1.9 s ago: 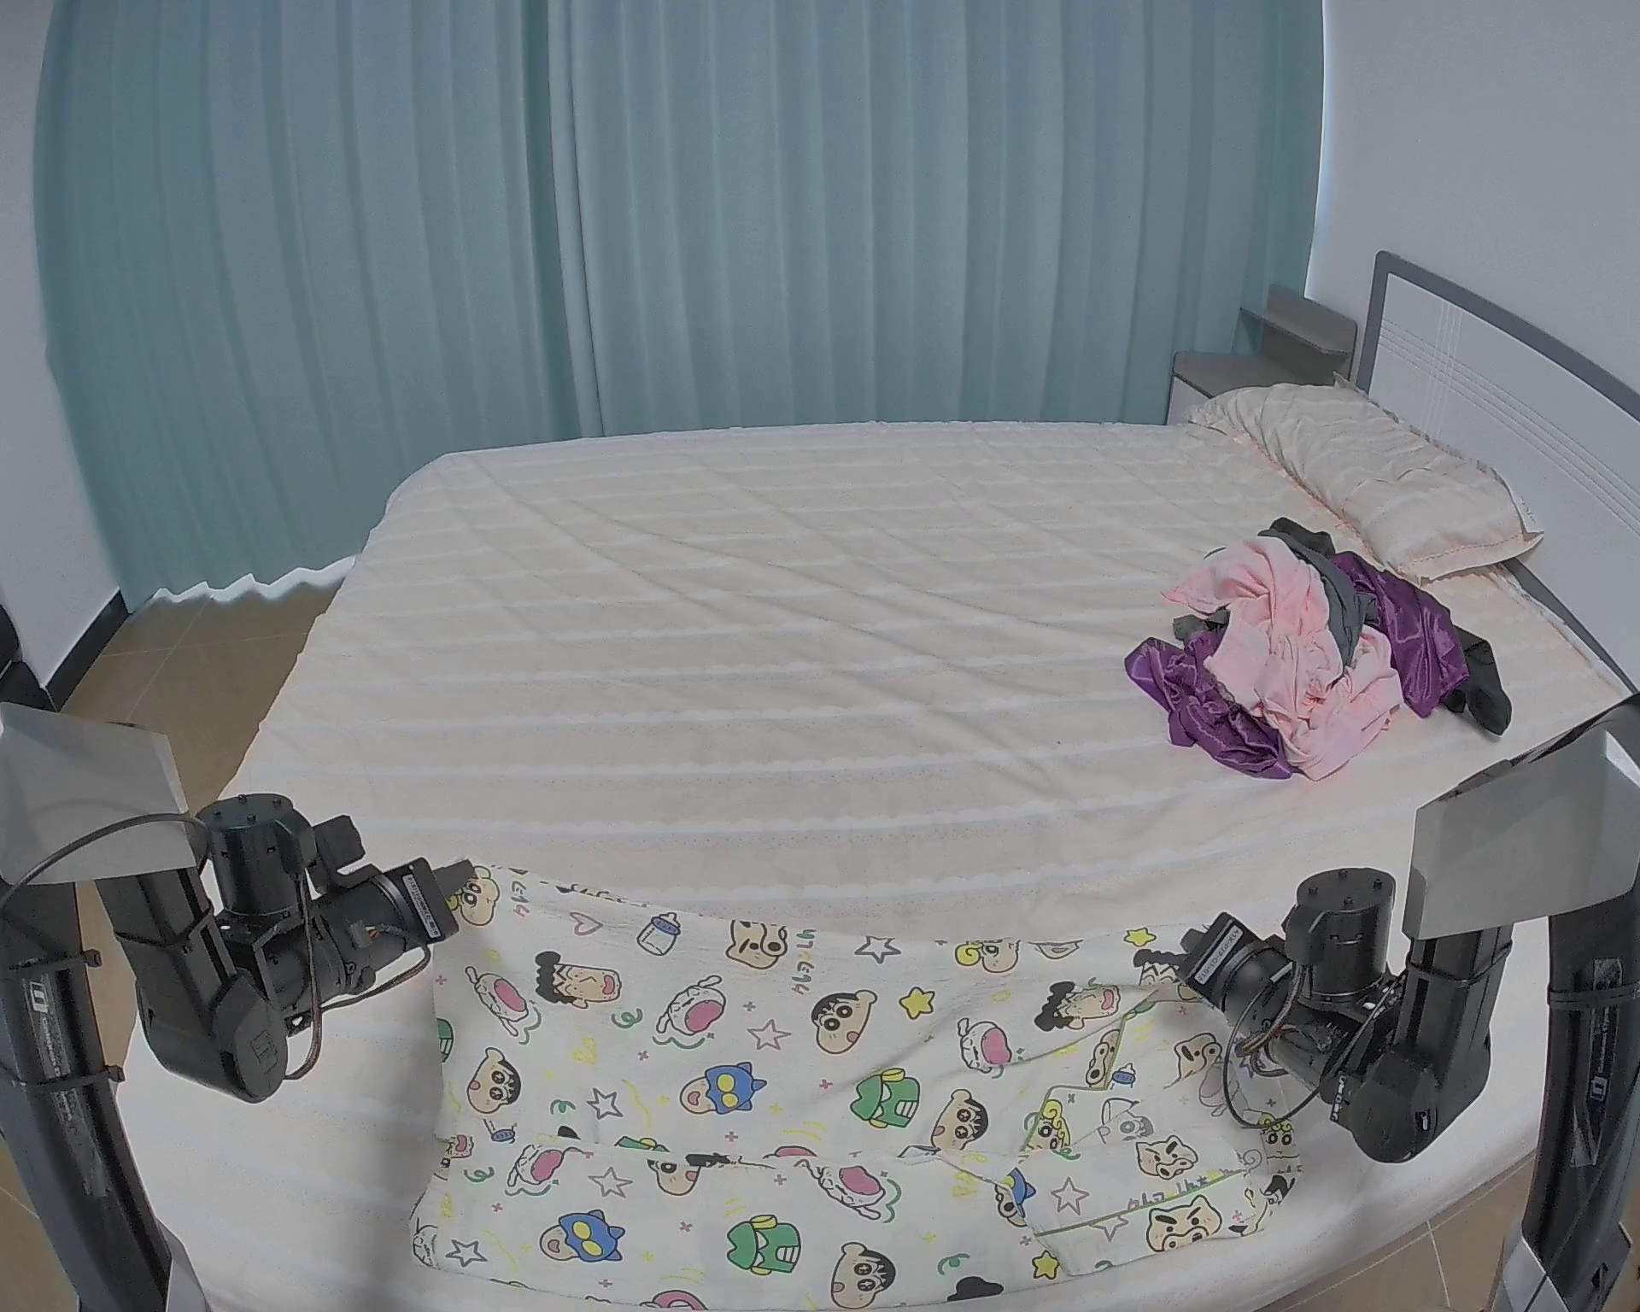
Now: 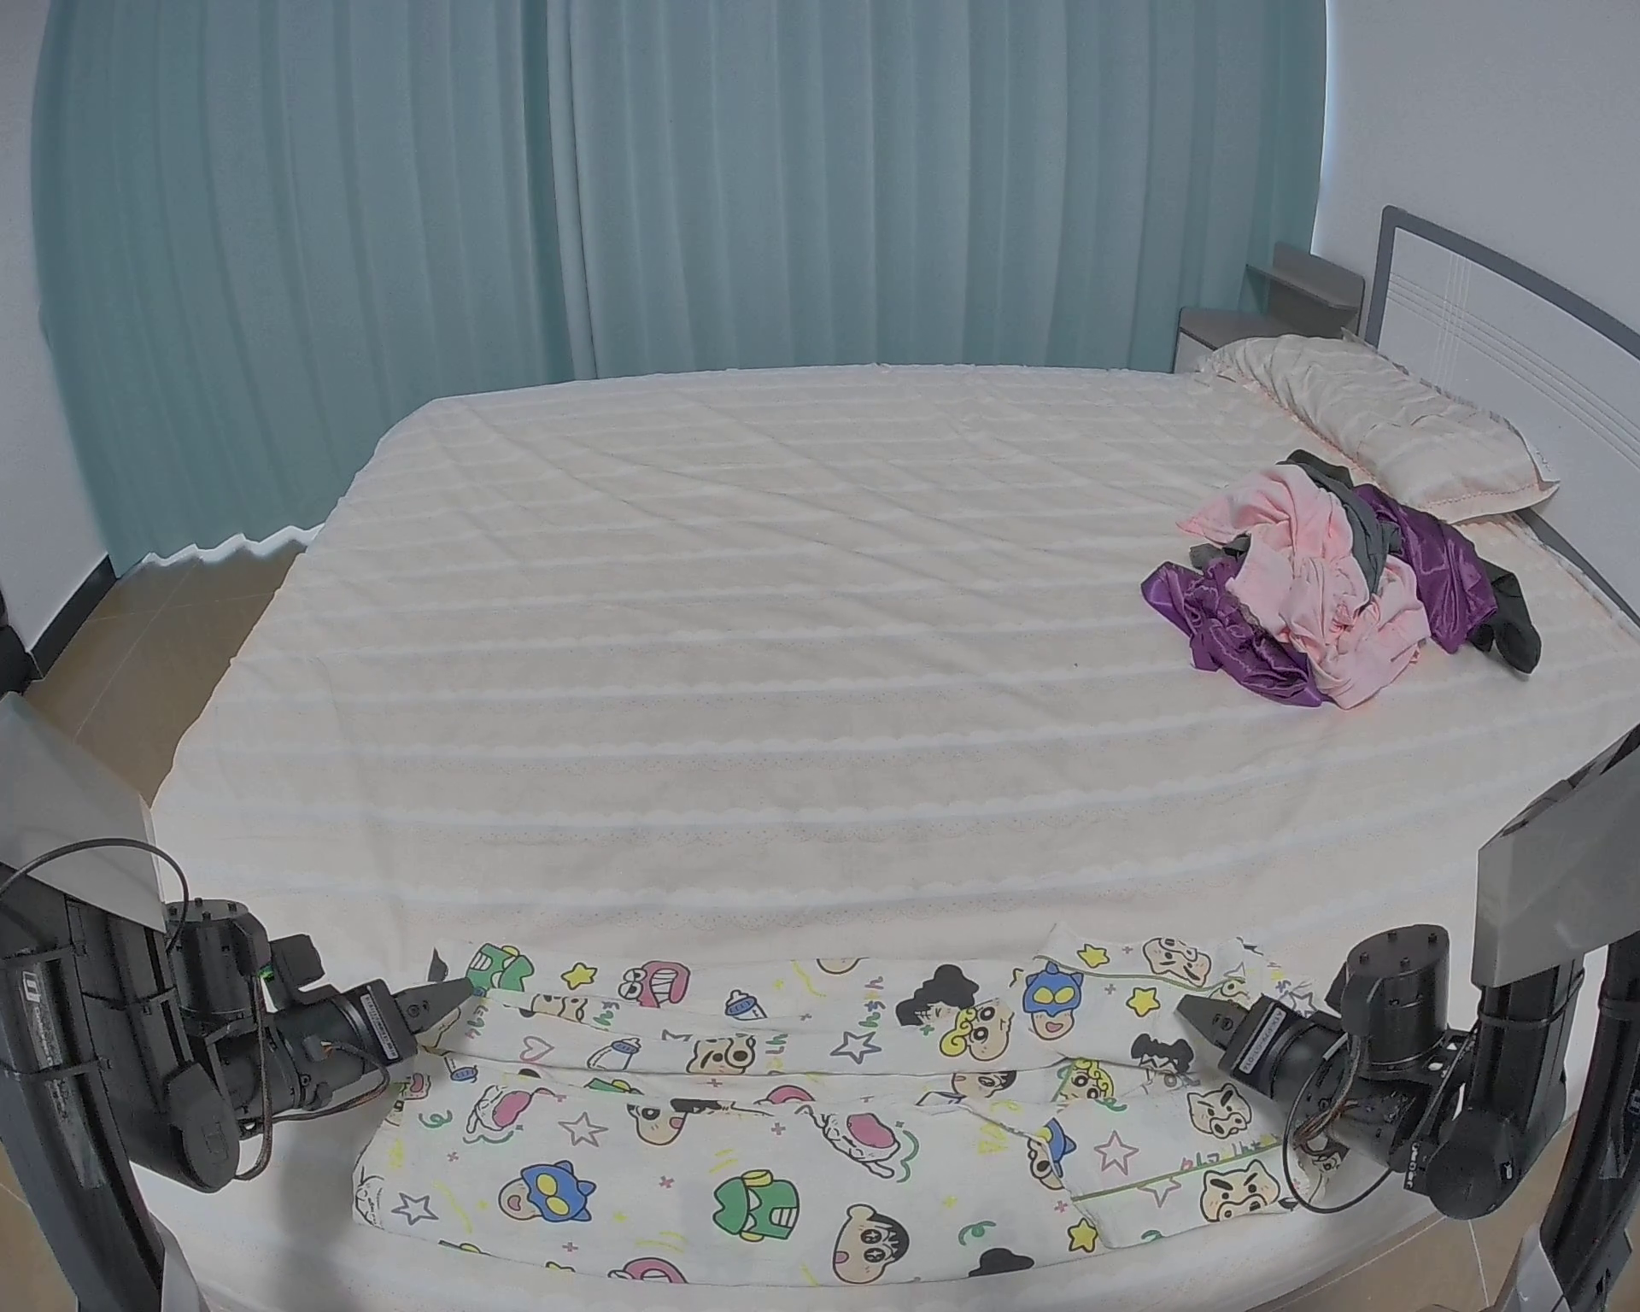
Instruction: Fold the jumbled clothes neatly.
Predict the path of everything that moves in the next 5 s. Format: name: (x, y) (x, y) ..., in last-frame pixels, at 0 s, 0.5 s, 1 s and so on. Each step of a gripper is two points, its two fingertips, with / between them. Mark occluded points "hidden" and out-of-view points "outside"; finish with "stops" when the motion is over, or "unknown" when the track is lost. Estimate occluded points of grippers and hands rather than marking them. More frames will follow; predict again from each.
white cartoon-print garment: (833, 1115) (833, 1115) (833, 1115) (833, 1082) (833, 1065) stops
robot's left gripper: (394, 1015)/(464, 988) (381, 992)/(444, 945) (383, 996)/(442, 942) (387, 998)/(447, 944) (387, 1000)/(448, 945) (389, 1002)/(450, 948) (394, 983)/(456, 929) (433, 937)/(508, 882) (451, 923)/(525, 879) (453, 948)/(523, 913) (440, 970)/(511, 938)
robot's right gripper: (1195, 1010)/(1268, 1054) (1212, 966)/(1283, 1020) (1174, 976)/(1242, 1036) (1173, 976)/(1241, 1036) (1169, 939)/(1227, 997) (1223, 972)/(1226, 975) (1223, 973)/(1253, 1002) (1206, 949)/(1273, 1013) (1200, 956)/(1269, 1019) stops

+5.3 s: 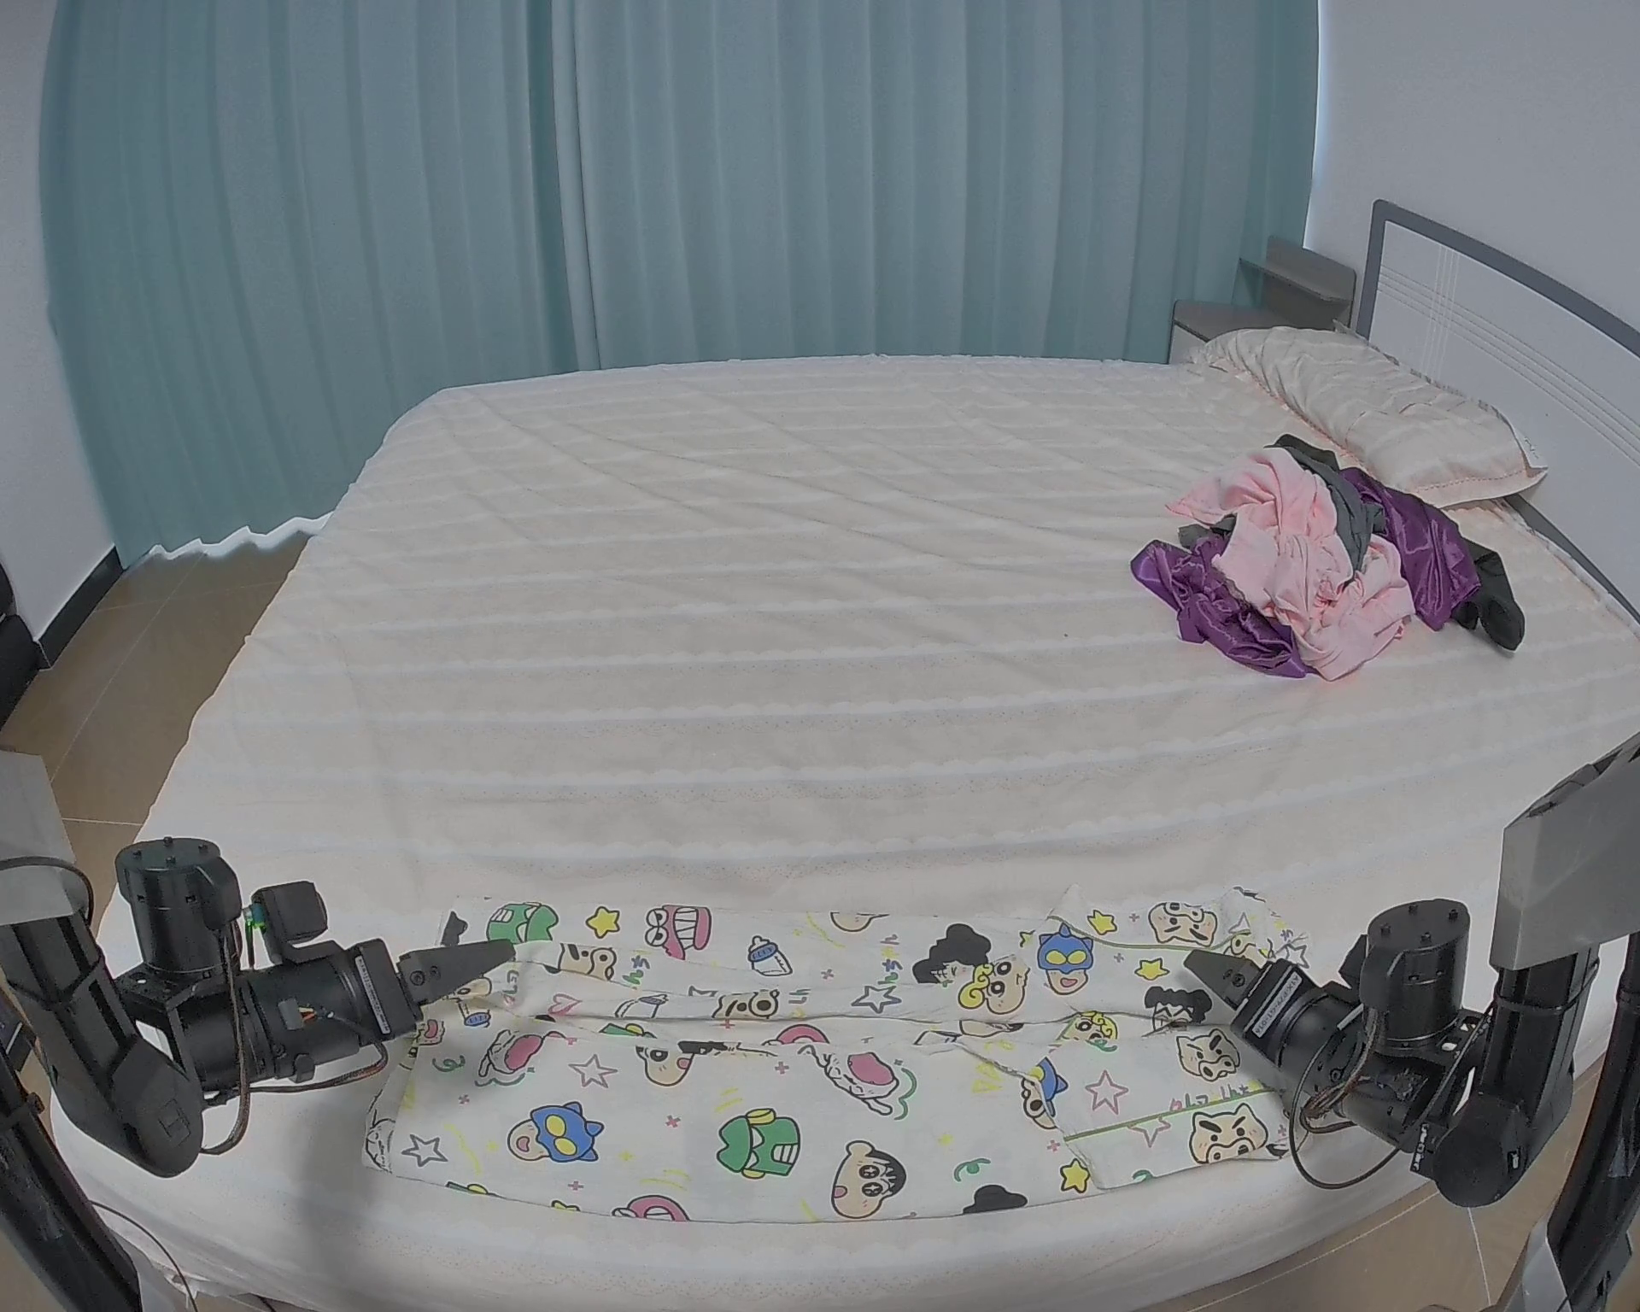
robot's left gripper: (439, 974)/(506, 949) (399, 1038)/(477, 1058) (376, 1018)/(430, 993) (419, 892)/(495, 850) (549, 919)/(637, 858) (562, 920)/(649, 847) (538, 957)/(629, 886) (523, 1013)/(620, 951) (424, 961)/(520, 907) (375, 984)/(470, 963) (416, 1019)/(510, 1005)

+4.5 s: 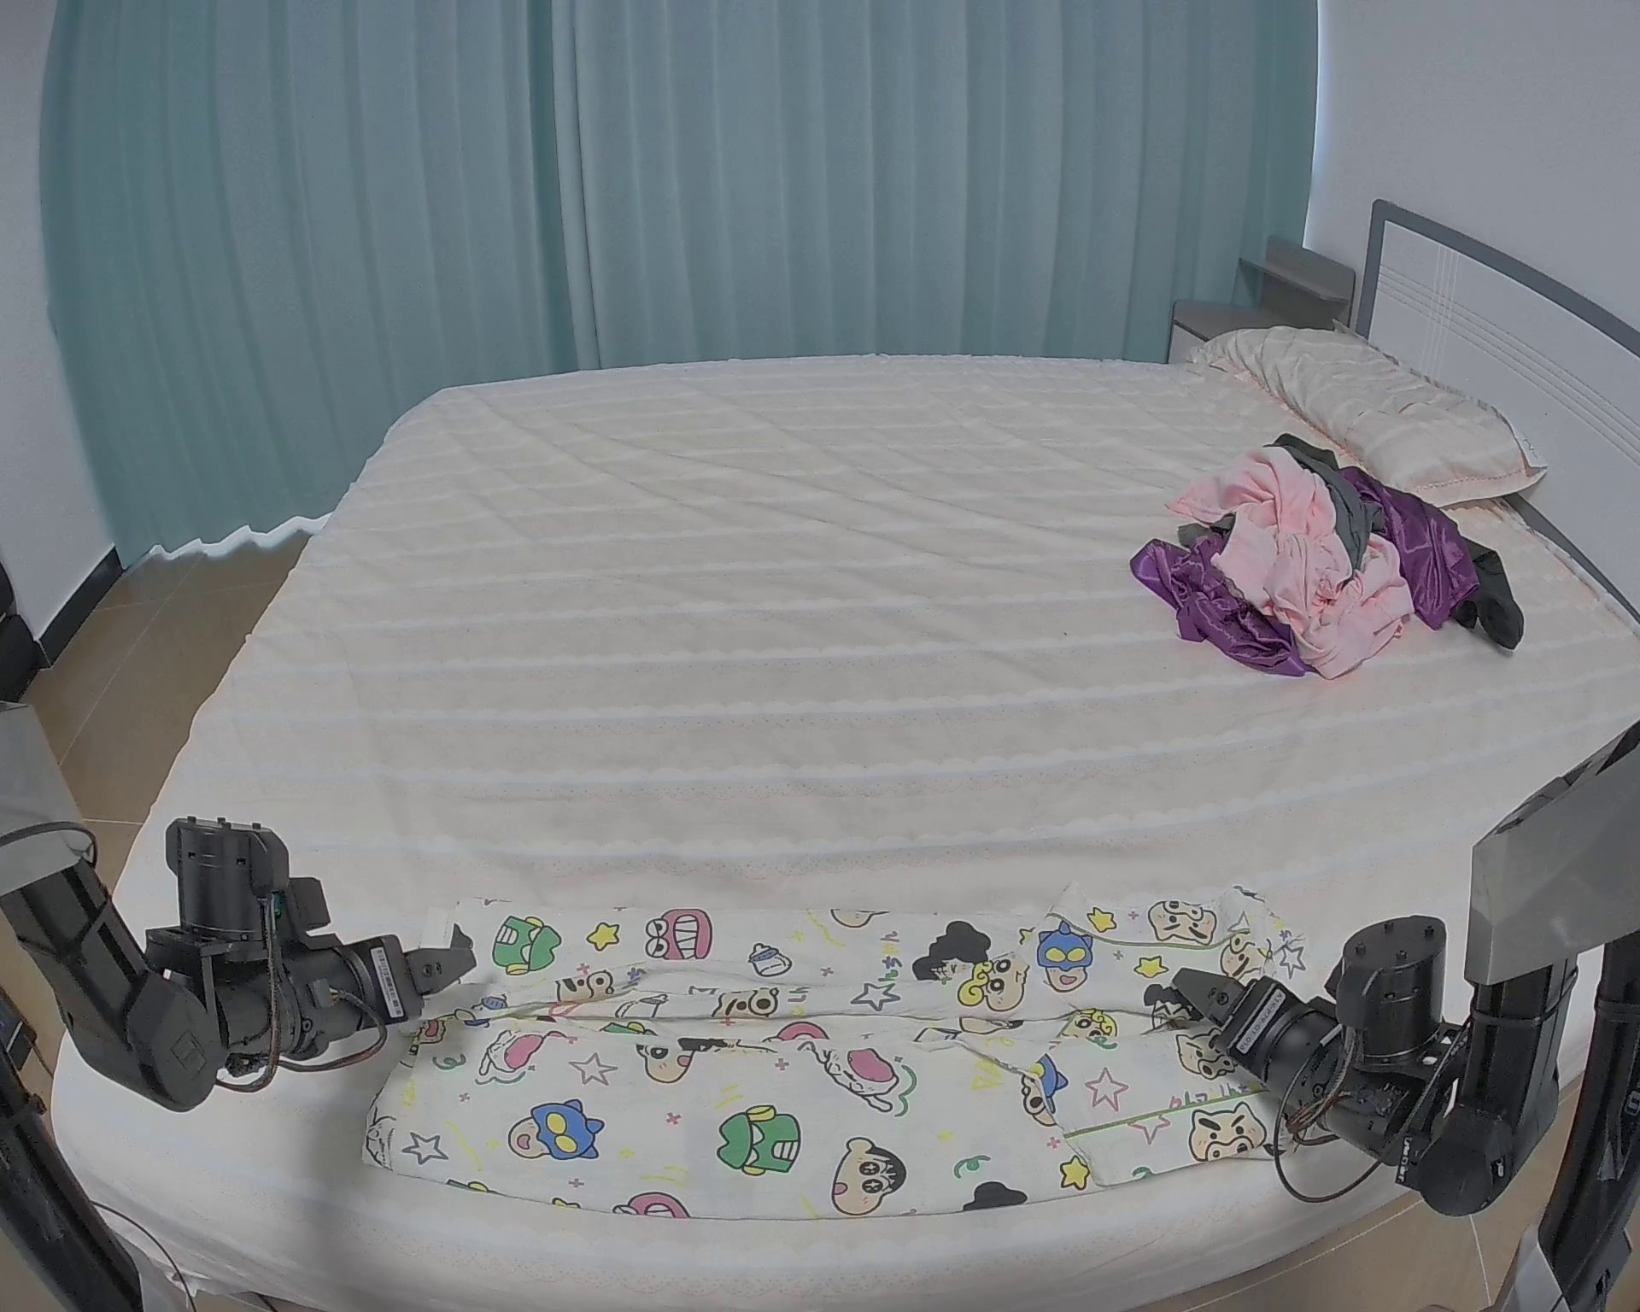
white cartoon-print garment: (835, 1058) (835, 1058) (835, 1058) (830, 1057) (822, 1056) (782, 1048) (671, 1020) (607, 1010) (644, 1014) (745, 1027) (778, 1033)
robot's left gripper: (375, 984)/(470, 963) (416, 1019)/(510, 1005) (420, 1024)/(511, 1009) (436, 997)/(443, 995) (417, 982)/(423, 980) (325, 957)/(330, 954) (176, 855)/(180, 850) (161, 816)/(165, 810) (379, 840)/(386, 835) (748, 901)/(759, 896) (929, 916)/(942, 909)
robot's right gripper: (1183, 990)/(1258, 1047) (1181, 992)/(1257, 1049) (1184, 991)/(1259, 1048) (1207, 965)/(1278, 1026) (1241, 919)/(1308, 985) stops

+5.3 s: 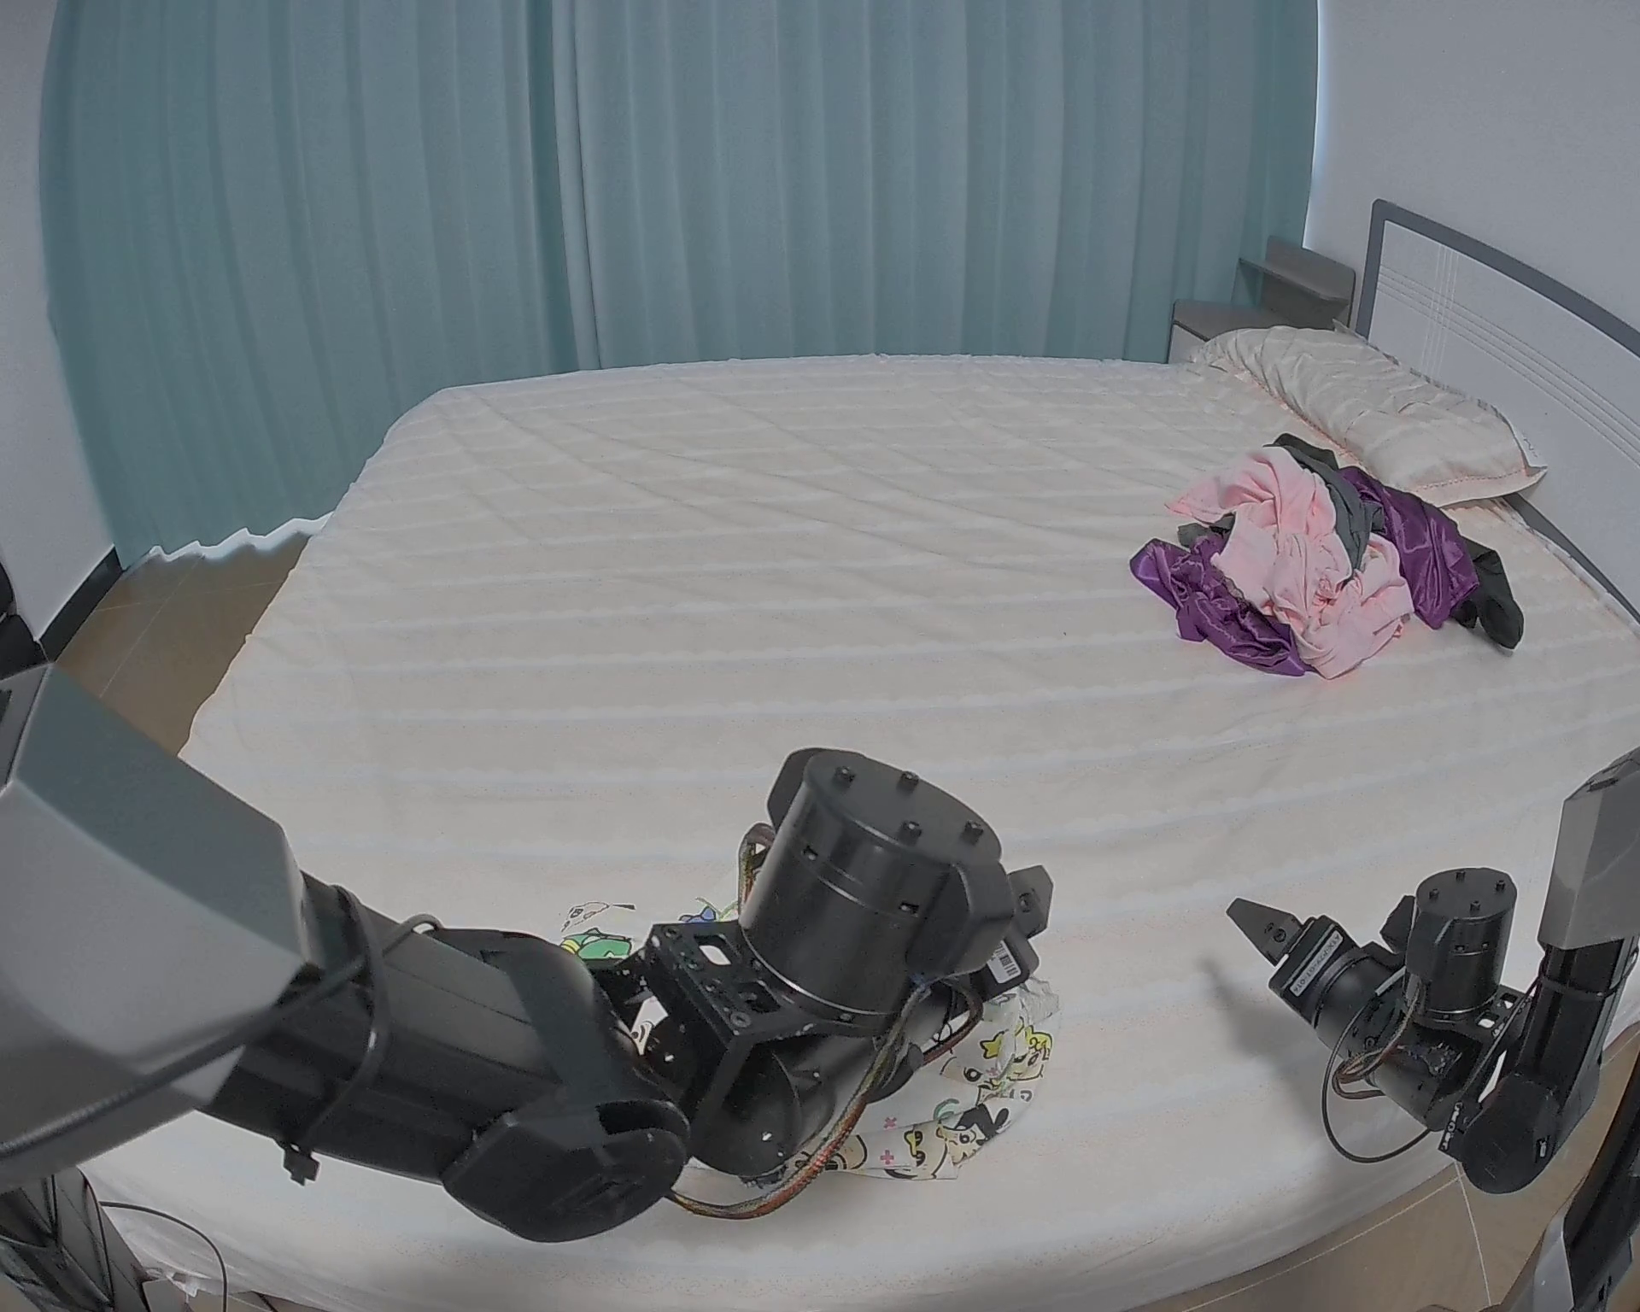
white cartoon-print garment: (784, 1035) (783, 1010) (782, 984) (782, 966) (802, 963) (836, 968) (870, 972) (885, 974) stops
robot's left gripper: (899, 957)/(1037, 881) (848, 923)/(1002, 825) (592, 987)/(714, 891) (533, 973)/(621, 853) (503, 966)/(579, 843) (509, 985)/(587, 867) (515, 993)/(594, 877) stops
robot's right gripper: (1237, 912)/(1304, 978) (1233, 917)/(1301, 982) (1220, 910)/(1290, 974) (1135, 871)/(1220, 921) (966, 798)/(1066, 842) (811, 837)/(929, 844) (824, 896)/(885, 889) (913, 895)/(919, 895) (999, 933)/(1021, 934) (967, 952)/(1103, 951) (905, 900)/(1037, 901)

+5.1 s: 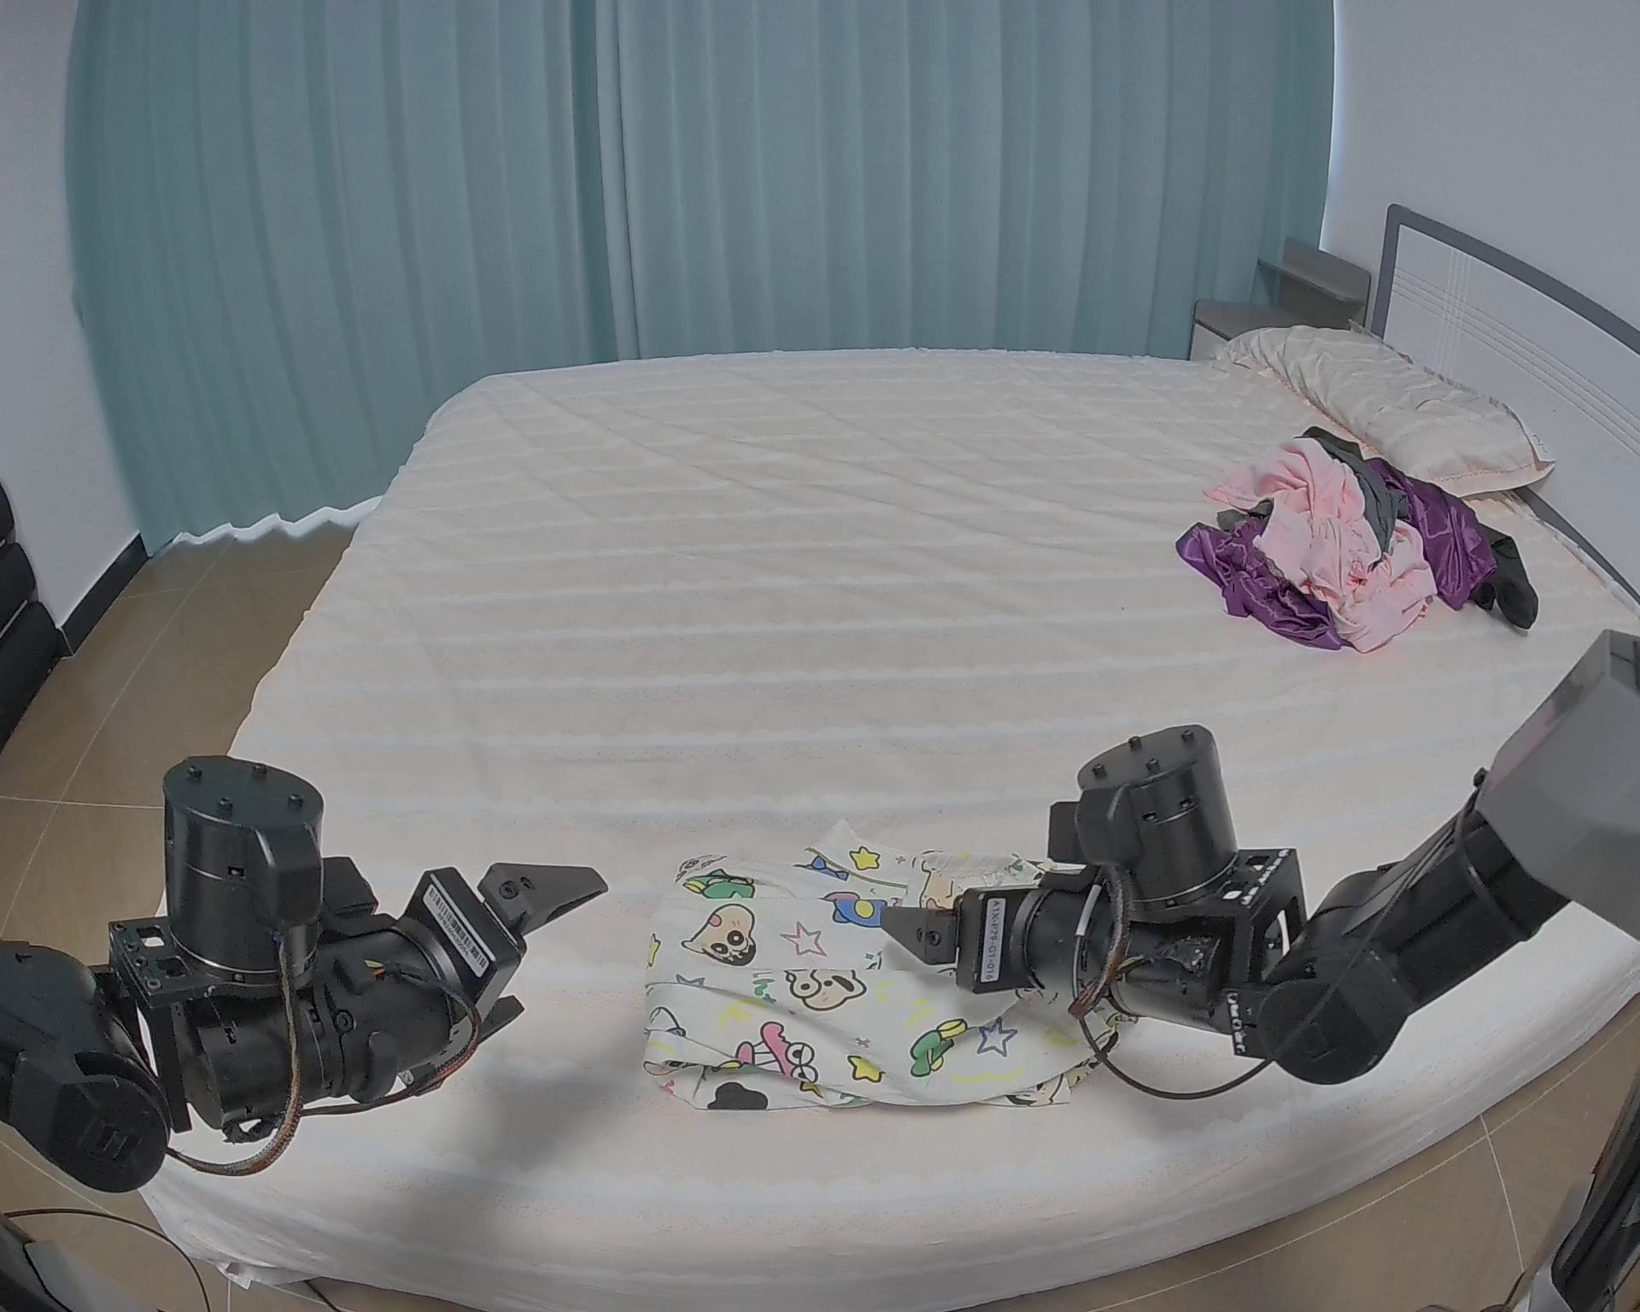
robot's right gripper: (891, 916)/(1021, 909) (1014, 925)/(1019, 925) (1075, 979)/(1092, 983) (1010, 887)/(1123, 925) (978, 938)/(1065, 963) (1061, 1013)/(1067, 1015) (1012, 969)/(1115, 993) (984, 912)/(1088, 949) (1018, 874)/(1123, 916) (979, 918)/(1091, 951) (1003, 879)/(1047, 896)

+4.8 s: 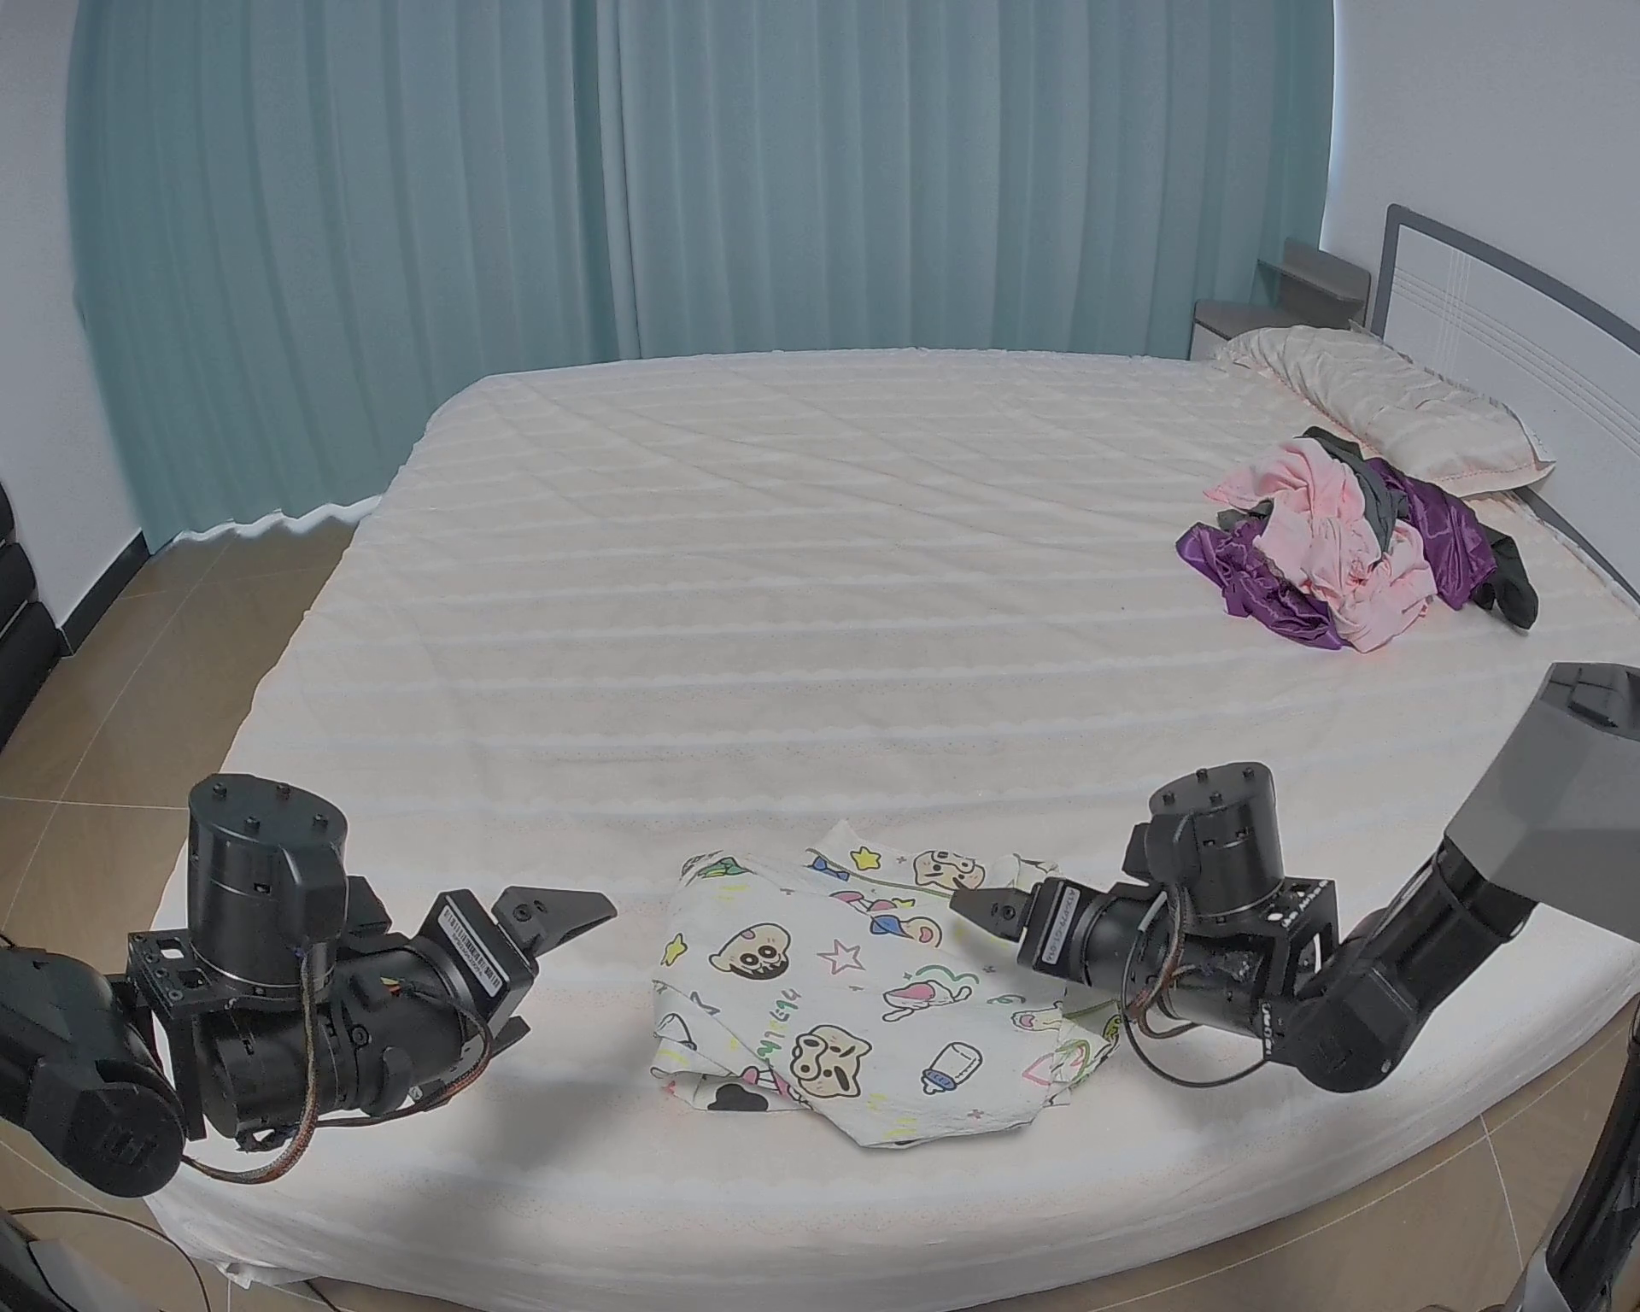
robot's right gripper: (962, 898)/(1068, 933) (1037, 846)/(1041, 848) (1005, 786)/(1065, 821) (1048, 765)/(1132, 830) (1003, 962)/(1104, 998) (958, 984)/(1063, 1014) (963, 1009)/(1011, 1021) (1040, 961)/(1045, 962) (1013, 870)/(1104, 909) (981, 882)/(1084, 925) (1011, 930)/(1016, 932)

